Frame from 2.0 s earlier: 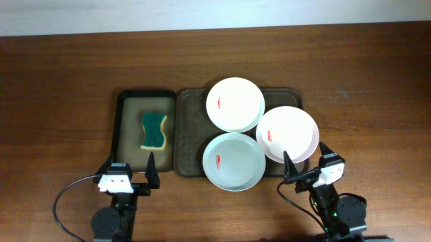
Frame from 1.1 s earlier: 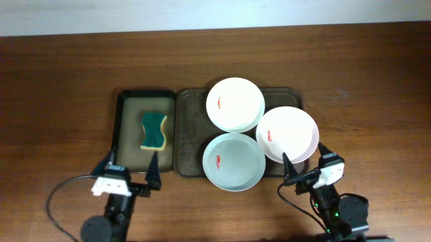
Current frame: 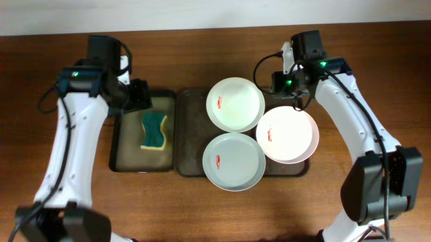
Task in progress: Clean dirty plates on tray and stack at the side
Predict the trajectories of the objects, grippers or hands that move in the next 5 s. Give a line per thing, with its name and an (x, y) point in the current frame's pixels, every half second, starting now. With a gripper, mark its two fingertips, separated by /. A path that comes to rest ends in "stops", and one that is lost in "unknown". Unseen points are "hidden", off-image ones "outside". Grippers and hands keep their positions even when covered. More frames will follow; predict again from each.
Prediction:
green and yellow sponge: (154, 130) (154, 130) (154, 130) (148, 114) (143, 97) (137, 81) (184, 95) (215, 106) (217, 110) (225, 107) (220, 101)
cream white plate: (235, 105) (238, 104) (238, 105) (237, 106) (235, 107) (234, 108) (229, 110) (227, 112) stops
robot's left gripper: (125, 106)/(149, 99) (128, 109)/(146, 104) (140, 128)/(161, 124) (149, 123)/(149, 123) (129, 77)/(129, 77) (137, 82)/(137, 82) (223, 87)/(223, 87) (211, 103)/(211, 103) (214, 105)/(214, 105) (234, 100)/(234, 100) (216, 98)/(216, 98)
robot's right gripper: (271, 89)/(284, 88) (265, 105)/(266, 105) (265, 104)/(265, 104) (265, 104)/(265, 104) (265, 104)/(265, 104) (262, 105)/(262, 105) (256, 108)/(256, 108) (254, 108)/(254, 108) stops

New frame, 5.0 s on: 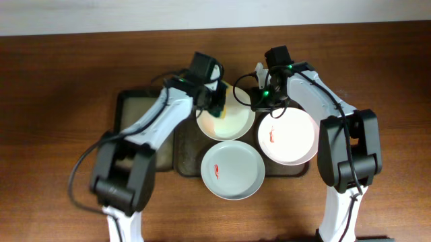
green and yellow sponge: (220, 101) (218, 94) (215, 98) (157, 103) (144, 104) (142, 105) (142, 105) (142, 104) (141, 104) (154, 99) (185, 88)
cream white plate: (226, 113) (224, 106) (222, 114) (223, 117) (222, 93) (213, 90) (243, 99) (315, 112) (339, 116) stops
pale pink plate: (290, 136) (290, 136) (290, 136) (290, 136) (290, 136) (290, 136) (290, 136) (290, 136) (291, 136) (281, 132) (254, 121)
robot's left gripper: (216, 98)/(216, 98) (215, 91)/(215, 91) (212, 96)/(212, 96) (151, 102)/(151, 102) (141, 104)/(141, 104) (141, 104)/(141, 104) (141, 103)/(141, 103) (140, 103)/(140, 103) (140, 102)/(140, 102) (142, 98)/(142, 98) (178, 86)/(178, 86)
robot's right gripper: (252, 108)/(252, 108) (252, 108)/(252, 108) (250, 109)/(250, 109) (250, 113)/(250, 113) (253, 78)/(253, 78) (231, 70)/(231, 70) (304, 78)/(304, 78) (374, 128)/(374, 128) (322, 130)/(337, 138) (300, 133)/(301, 133) (266, 106)/(275, 108)

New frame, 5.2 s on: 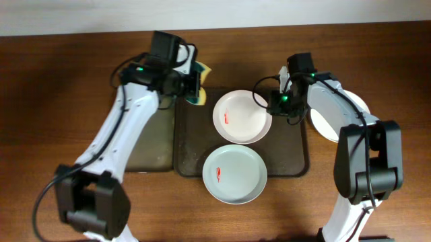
green and yellow sponge: (197, 83) (219, 97) (228, 111) (232, 106) (252, 92) (169, 95) (147, 113) stops
pale pink plate: (242, 117) (242, 116) (242, 116) (245, 113) (246, 112) (248, 108) (255, 95) (247, 86) (246, 86) (286, 98) (326, 111)
robot's left gripper: (196, 85)/(196, 85) (217, 97)/(217, 97) (226, 108)/(226, 108) (232, 104)/(232, 104) (248, 93)/(248, 93) (159, 93)/(159, 93) (146, 109)/(146, 109) stops
robot's right gripper: (268, 110)/(276, 111) (270, 116)/(270, 116) (270, 116)/(270, 116) (273, 116)/(273, 116) (274, 116)/(274, 116) (270, 116)/(270, 116) (300, 88)/(300, 88) (267, 80)/(267, 80) (294, 80)/(294, 80) (374, 120)/(374, 120) (356, 118)/(369, 127)

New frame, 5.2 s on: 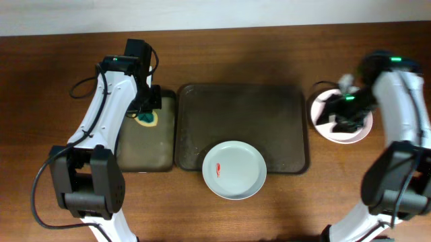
green and yellow sponge: (146, 112) (172, 106) (198, 101) (221, 99) (234, 114) (234, 120) (248, 127) (186, 122) (142, 122) stops
light blue plate: (234, 170) (240, 155) (245, 139) (250, 127) (249, 127) (248, 130) (248, 130) (247, 129) (251, 123) (275, 110) (310, 96)
robot's left gripper: (147, 109)/(147, 109) (147, 109)/(147, 109) (151, 103)/(151, 103) (227, 97)/(227, 97) (233, 112)/(233, 112) (230, 120)/(230, 120) (247, 129)/(247, 129) (187, 97)/(188, 98) (128, 130)/(157, 127) (121, 76)/(156, 68) (121, 76)/(156, 68)
robot's right gripper: (315, 125)/(329, 131) (254, 163)/(265, 160) (284, 122)/(284, 122) (274, 129)/(281, 129) (277, 129)/(278, 129) (276, 129)/(276, 129) (276, 129)/(276, 129) (275, 129)/(275, 129) (275, 129)/(275, 129) (290, 93)/(290, 93) (265, 78)/(265, 78)

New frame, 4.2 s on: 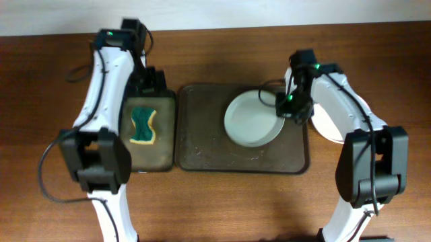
light blue plate: (254, 118) (289, 104) (324, 90) (356, 96) (341, 116) stops
robot's left gripper: (128, 104)/(159, 99) (121, 76)/(156, 68) (121, 76)/(156, 68) (121, 76)/(156, 68) (121, 76)/(156, 68) (121, 76)/(156, 68) (121, 76)/(156, 68) (122, 76)/(156, 68) (122, 76)/(156, 68) (96, 77)/(138, 66) (71, 148)/(112, 138)
robot's right gripper: (281, 118)/(282, 118) (276, 81)/(276, 81) (305, 87)/(305, 87) (382, 111)/(382, 111) (328, 105)/(351, 112) (307, 104)/(335, 108) (337, 104)/(397, 84) (302, 142)/(341, 133) (296, 149)/(331, 142) stops

